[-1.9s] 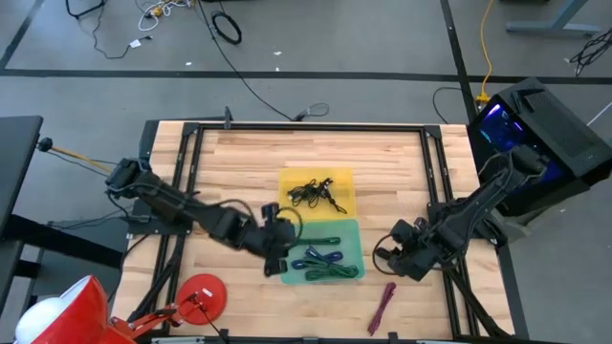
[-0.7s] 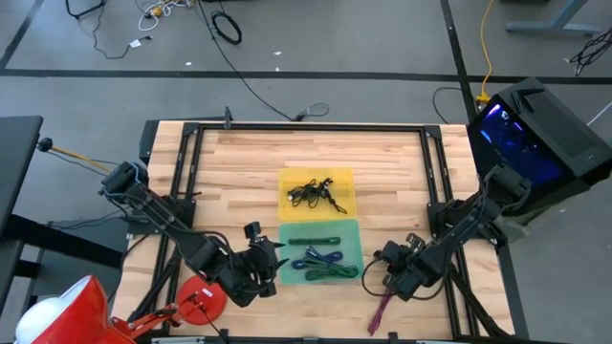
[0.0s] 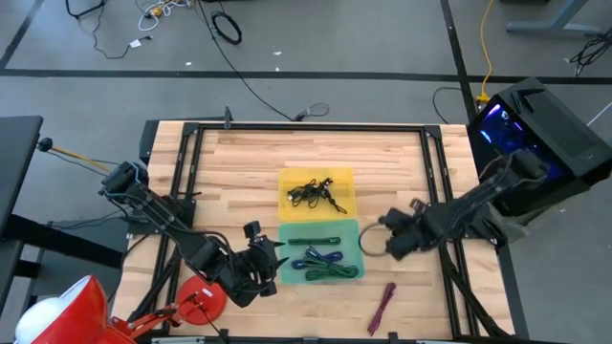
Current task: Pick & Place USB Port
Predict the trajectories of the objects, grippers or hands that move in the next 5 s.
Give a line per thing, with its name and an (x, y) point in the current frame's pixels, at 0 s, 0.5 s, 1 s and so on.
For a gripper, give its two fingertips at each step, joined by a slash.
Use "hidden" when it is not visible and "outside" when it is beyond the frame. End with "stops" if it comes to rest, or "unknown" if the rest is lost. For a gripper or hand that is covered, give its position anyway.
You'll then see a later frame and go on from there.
black USB cable with red tie: (393, 229) (360, 190) (333, 180) stops
robot's left gripper: (285, 244)/(288, 257) (287, 236)/(291, 249) (290, 229)/(294, 242) stops
robot's right gripper: (395, 228)/(396, 226) (360, 192)/(360, 191) (330, 179)/(330, 178) (320, 184)/(322, 178) (322, 206)/(326, 191) (356, 267)/(357, 250) (378, 293)/(377, 278) (382, 299)/(382, 285) (387, 303)/(386, 289) (386, 305)/(385, 291) (388, 298)/(387, 286)

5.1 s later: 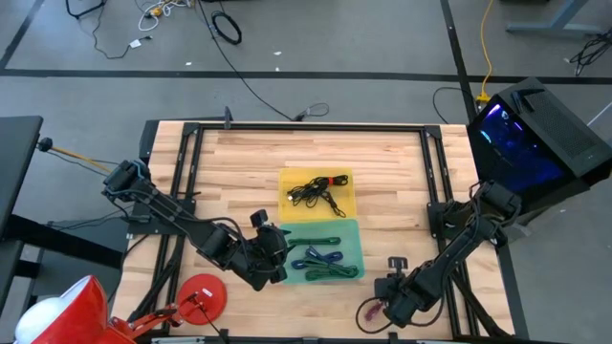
maroon cord bundle: (384, 302) (381, 290) (380, 286) (380, 287) (380, 287) (381, 287) (385, 290) (386, 276) (362, 252) (341, 240) (337, 241)
robot's right gripper: (389, 292)/(389, 284) (392, 284)/(392, 284) (392, 287)/(392, 286) (386, 298)/(385, 286) (382, 296)/(382, 282) (378, 292)/(378, 279) (385, 292)/(385, 292) (390, 277)/(390, 276) (351, 255)/(351, 255) (330, 246)/(330, 246) (327, 250)/(327, 250)

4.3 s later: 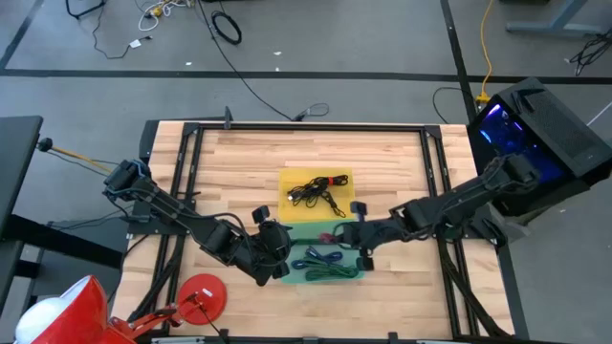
maroon cord bundle: (343, 240) (339, 241) (334, 242) (330, 243) stops
robot's left gripper: (292, 228)/(297, 241) (293, 228)/(297, 240) (293, 228)/(297, 240) (292, 220)/(296, 232) (252, 193)/(259, 204) (225, 182)/(232, 191) (225, 188)/(231, 196) (230, 200)/(235, 209) (224, 225)/(228, 233) (228, 233)/(230, 240) (242, 206)/(240, 206)
robot's right gripper: (339, 241)/(339, 240) (327, 246)/(327, 246) (326, 252)/(325, 248) (318, 234)/(318, 214) (358, 198)/(364, 178) (389, 194)/(392, 175) (388, 200)/(391, 183) (384, 213)/(386, 196) (384, 216)/(385, 199) (386, 206)/(386, 190) (389, 190)/(391, 176)

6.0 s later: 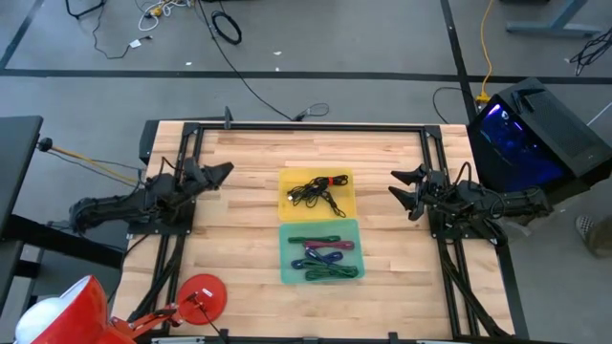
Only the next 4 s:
robot's left gripper: (234, 167)/(232, 164) (232, 162)/(230, 160) (230, 158)/(228, 156) (238, 172)/(238, 176) (239, 178)/(241, 189) (241, 190)/(241, 200) stops
robot's right gripper: (389, 187)/(391, 173) (386, 191)/(389, 175) (383, 200)/(385, 183) stops

